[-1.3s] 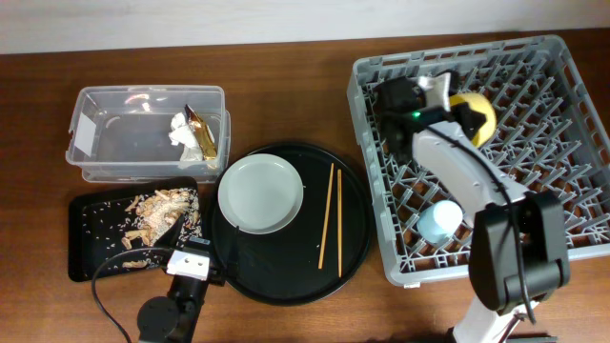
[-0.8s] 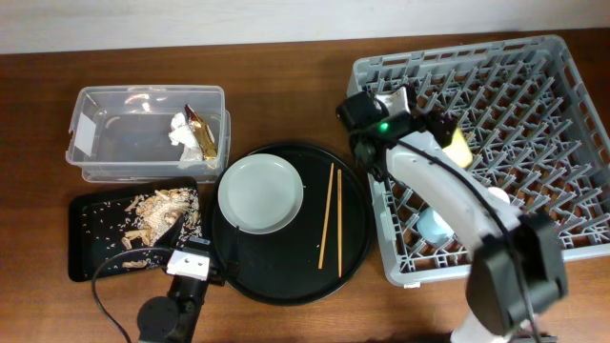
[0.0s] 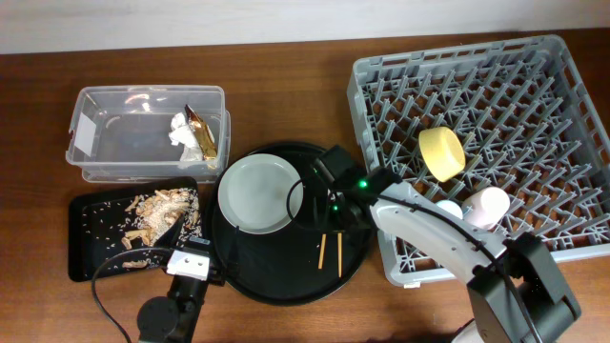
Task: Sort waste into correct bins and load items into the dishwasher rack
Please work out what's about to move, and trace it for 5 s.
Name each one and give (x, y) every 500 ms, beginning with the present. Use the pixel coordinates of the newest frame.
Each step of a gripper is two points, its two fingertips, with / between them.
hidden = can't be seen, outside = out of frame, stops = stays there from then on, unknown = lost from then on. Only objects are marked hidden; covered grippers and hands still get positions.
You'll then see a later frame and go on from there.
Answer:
wooden chopstick: (326, 216) (327, 217) (336, 215) (356, 157) (389, 152) (389, 171) stops
wooden chopstick: (340, 223) (340, 223) (340, 225) (341, 223) (341, 223) (341, 223) (350, 208) (377, 163) (399, 129) (391, 163) (389, 171)
robot's right gripper: (321, 223)/(333, 222) (319, 224)/(330, 225) (336, 233)/(336, 233) (366, 160)/(366, 160) (380, 165)/(394, 161) (326, 221)/(344, 218) (337, 228)/(351, 228) (350, 230)/(351, 230) (401, 144)/(402, 144) (345, 176)/(362, 171) (294, 206)/(315, 208)

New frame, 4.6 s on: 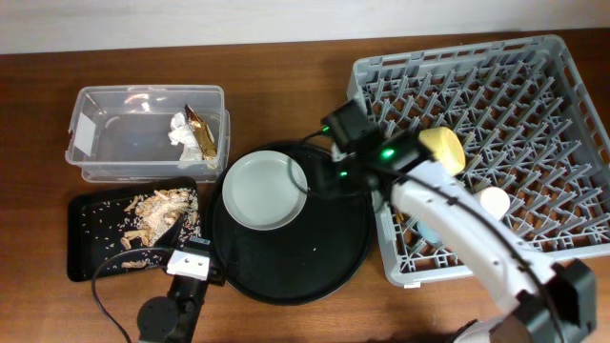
pale grey plate: (264, 191) (266, 193) (304, 166) (388, 111) (470, 95) (450, 117) (434, 127) stops
robot's right gripper: (317, 183)/(339, 180) (302, 212)/(312, 213) (316, 198)/(316, 198) (453, 120)/(453, 120) (513, 109)/(514, 109) (463, 123)/(483, 118) (403, 147)/(458, 138) (386, 210)/(445, 183) (495, 214)/(563, 221) (441, 213)/(490, 217) (430, 205)/(476, 206)

